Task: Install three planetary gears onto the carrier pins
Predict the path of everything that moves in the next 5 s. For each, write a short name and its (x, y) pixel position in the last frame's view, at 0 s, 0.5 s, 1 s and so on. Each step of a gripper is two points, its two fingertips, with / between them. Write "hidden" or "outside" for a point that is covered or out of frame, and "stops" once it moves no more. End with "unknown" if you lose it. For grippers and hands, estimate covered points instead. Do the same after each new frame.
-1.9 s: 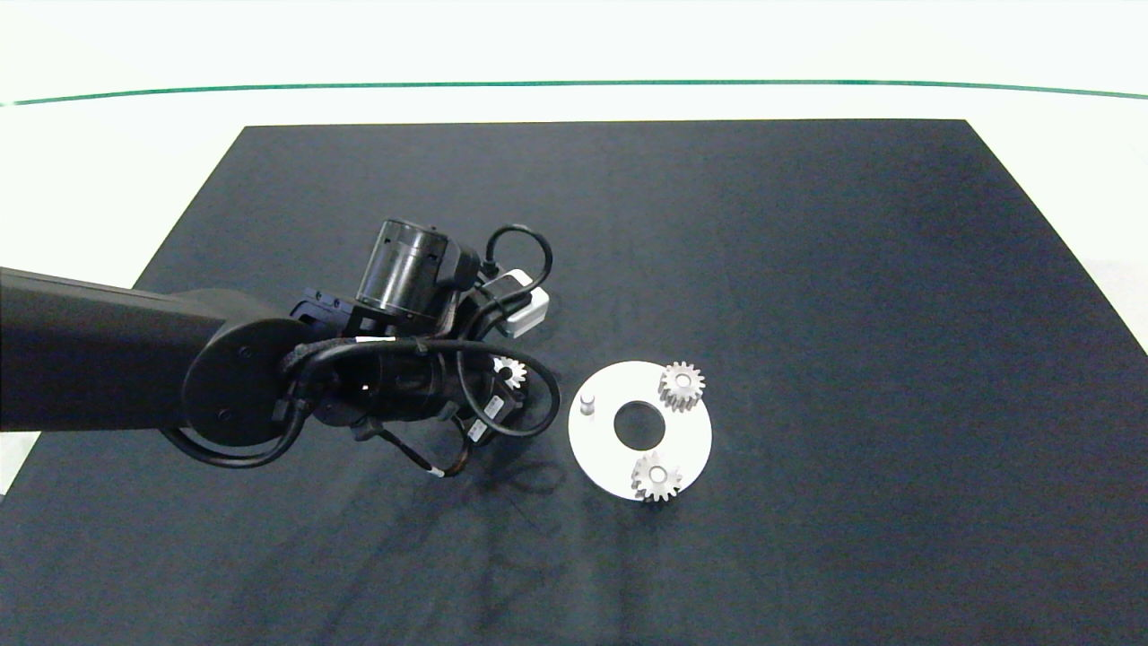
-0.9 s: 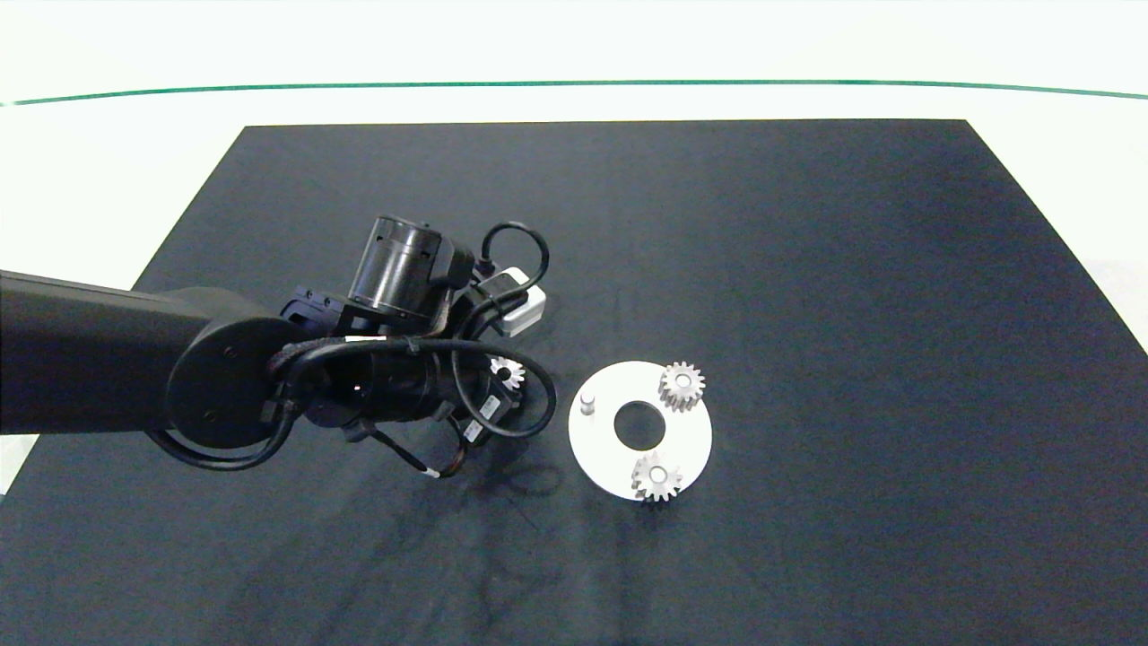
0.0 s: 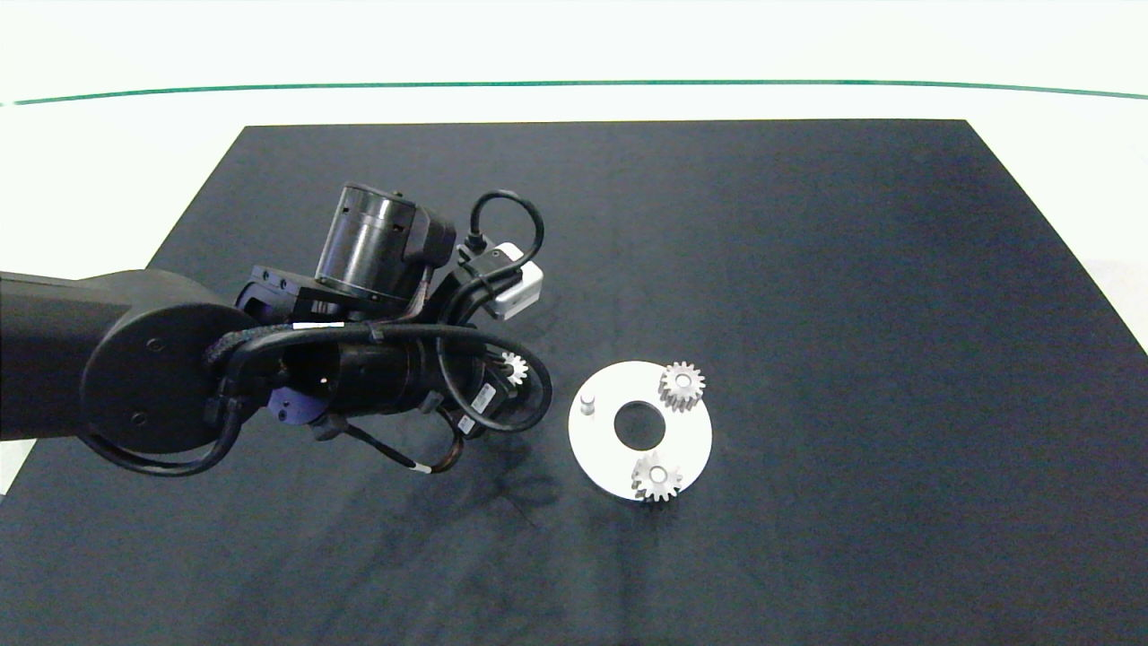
robot's left gripper: (504, 364)/(509, 371) (507, 363)/(512, 369) (480, 332)/(541, 402) (474, 336)/(536, 405) (472, 344)/(530, 404) (481, 348)/(532, 394) (492, 357)/(532, 393) (495, 367)/(524, 393) (499, 370)/(519, 388) (506, 373)/(516, 382) (511, 378)/(512, 379)

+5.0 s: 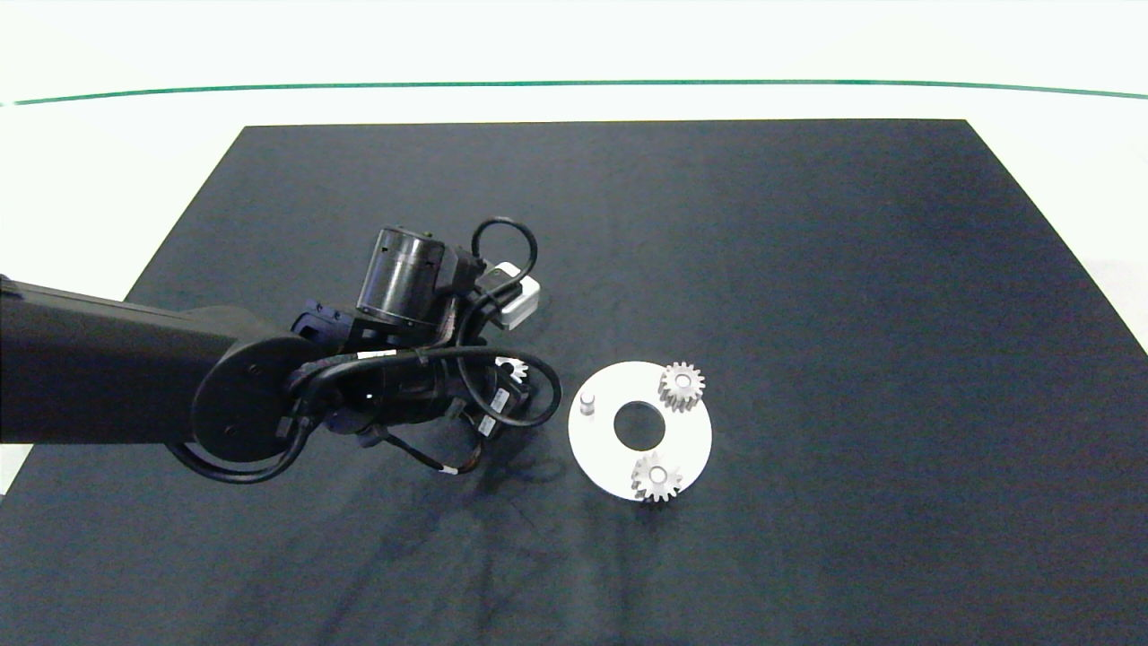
small silver gear: (509, 368) (509, 361) (537, 353) (581, 389) (581, 391) (587, 390) (591, 394) (581, 388) (583, 390) (584, 393) (583, 401)
robot's left gripper: (511, 378)/(512, 379) (511, 373)/(511, 373) (540, 364)/(540, 364) (588, 405)/(588, 405) (585, 407)/(585, 407) (592, 402)/(592, 402) (595, 405)/(595, 405) (583, 398)/(583, 398) (586, 400)/(586, 400) (550, 371)/(625, 437) (551, 373)/(625, 440)

